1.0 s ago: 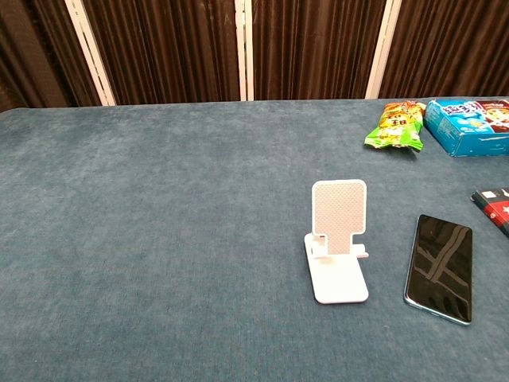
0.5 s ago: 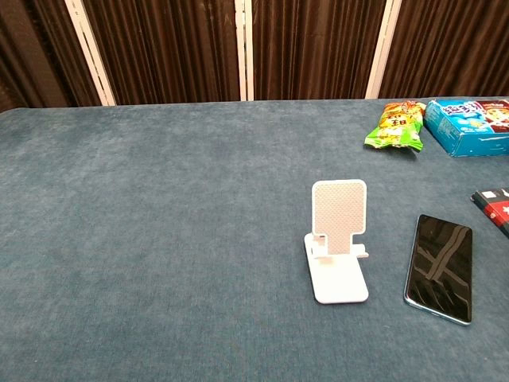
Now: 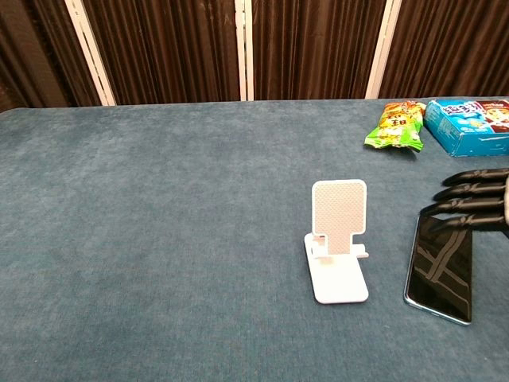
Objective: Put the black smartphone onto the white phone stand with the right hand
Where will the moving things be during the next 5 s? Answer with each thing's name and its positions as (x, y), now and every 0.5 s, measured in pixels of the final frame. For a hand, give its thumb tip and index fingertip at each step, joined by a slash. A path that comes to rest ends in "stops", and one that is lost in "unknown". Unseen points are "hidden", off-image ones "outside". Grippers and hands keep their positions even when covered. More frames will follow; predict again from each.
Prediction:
black smartphone: (441, 267) (441, 267) (441, 267) (441, 267) (449, 262) (452, 213) (431, 144) (383, 128) (355, 157) (343, 177) (345, 185)
right robot hand: (507, 245)/(429, 230) (499, 261)/(394, 251) (490, 272)/(388, 261) (485, 277)/(391, 265) (484, 265)/(410, 258) (484, 215)/(414, 210) (460, 151)/(394, 149) (410, 140)/(345, 142) (383, 171)/(318, 177) (371, 191)/(307, 198) (372, 199)/(309, 206)

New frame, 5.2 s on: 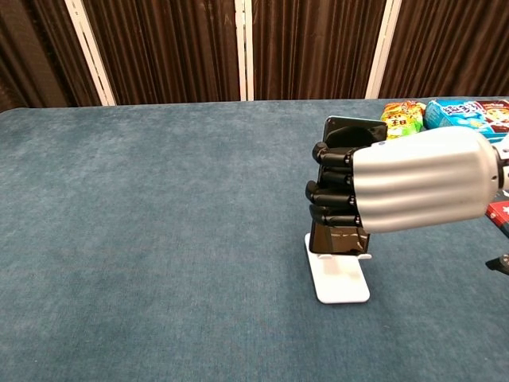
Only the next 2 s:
black smartphone: (348, 186) (349, 189) (328, 191) (335, 191) (340, 191)
right robot hand: (374, 201)/(311, 208) (379, 204)/(315, 215) (382, 208)/(309, 224) (399, 196)/(310, 205) (499, 121)/(400, 77)

